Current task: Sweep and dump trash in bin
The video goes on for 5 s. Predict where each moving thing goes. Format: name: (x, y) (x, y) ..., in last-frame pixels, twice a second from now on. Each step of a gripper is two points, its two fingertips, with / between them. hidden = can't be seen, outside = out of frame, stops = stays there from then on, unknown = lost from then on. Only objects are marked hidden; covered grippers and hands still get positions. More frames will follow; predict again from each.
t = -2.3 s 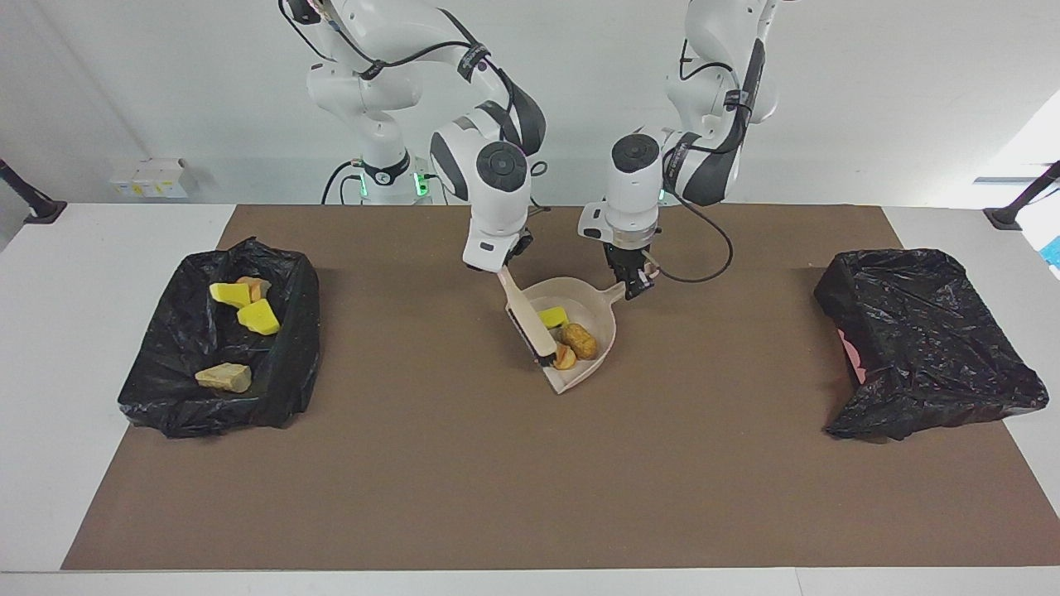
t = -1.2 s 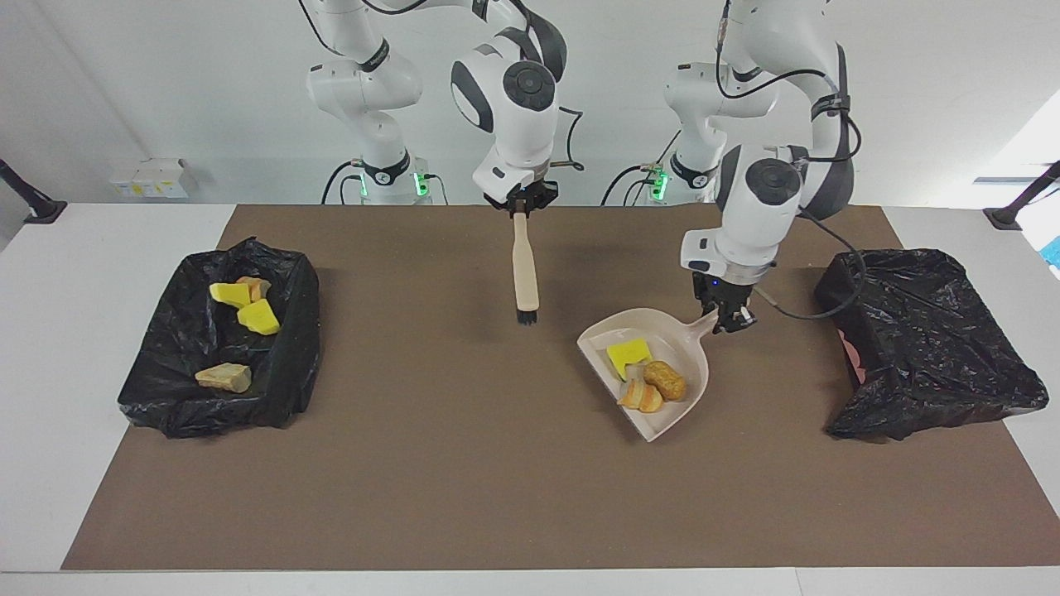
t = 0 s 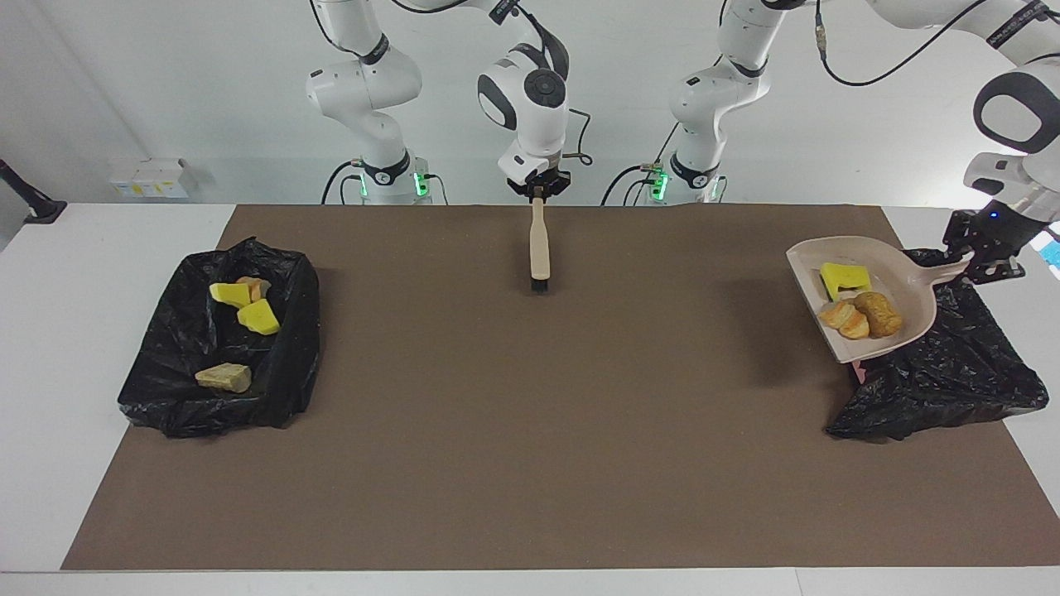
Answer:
beige dustpan: (866, 293) (948, 292) (970, 297) (1001, 290) (1023, 267) (1010, 265) (994, 264) (1001, 261) (944, 282) (856, 307) (765, 318)
yellow sponge piece: (845, 278) (924, 279) (943, 288) (948, 298) (953, 304) (956, 305) (956, 305) (956, 305) hidden (956, 305) (956, 305)
brown potato: (878, 313) (958, 311) (962, 324) (959, 338) stops
small croissant: (845, 318) (921, 319) (923, 334) (926, 351) stops
robot's left gripper: (945, 271)/(955, 285) (1048, 260)/(1058, 273) outside outside outside outside outside outside (1038, 207)/(1054, 219) (914, 237)/(931, 246) (795, 243)/(813, 249)
robot's right gripper: (532, 201)/(543, 202) (529, 203)/(540, 203) (529, 204)/(539, 204) (528, 205)/(541, 205) (527, 214)/(549, 214) (480, 244)/(523, 248) (402, 254)/(450, 260) (347, 220)/(402, 229) (290, 197)/(348, 208) (278, 183)/(335, 196) (275, 182)/(331, 194)

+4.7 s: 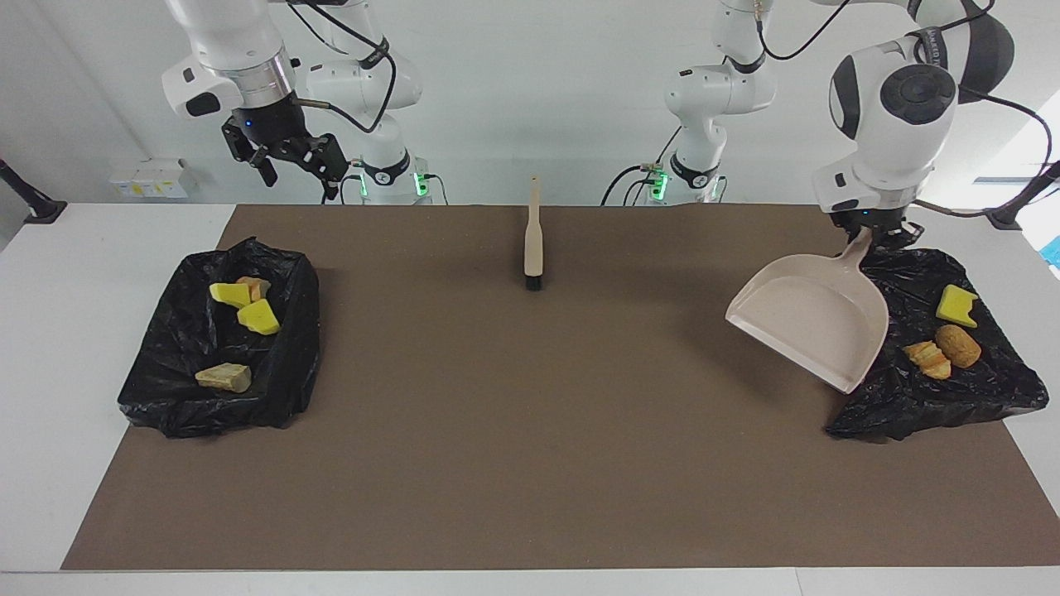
beige dustpan: (815, 316) (725, 317) (640, 334) (571, 365) (546, 380) stops
robot's left gripper: (857, 241)/(875, 249) (743, 242)/(760, 247) (645, 249)/(662, 251) (560, 305)/(576, 306) (536, 321)/(551, 321) (548, 320)/(595, 318) (627, 333)/(677, 331) (729, 325)/(782, 325) (800, 293)/(855, 292) (809, 264)/(867, 266) (806, 235)/(864, 238)

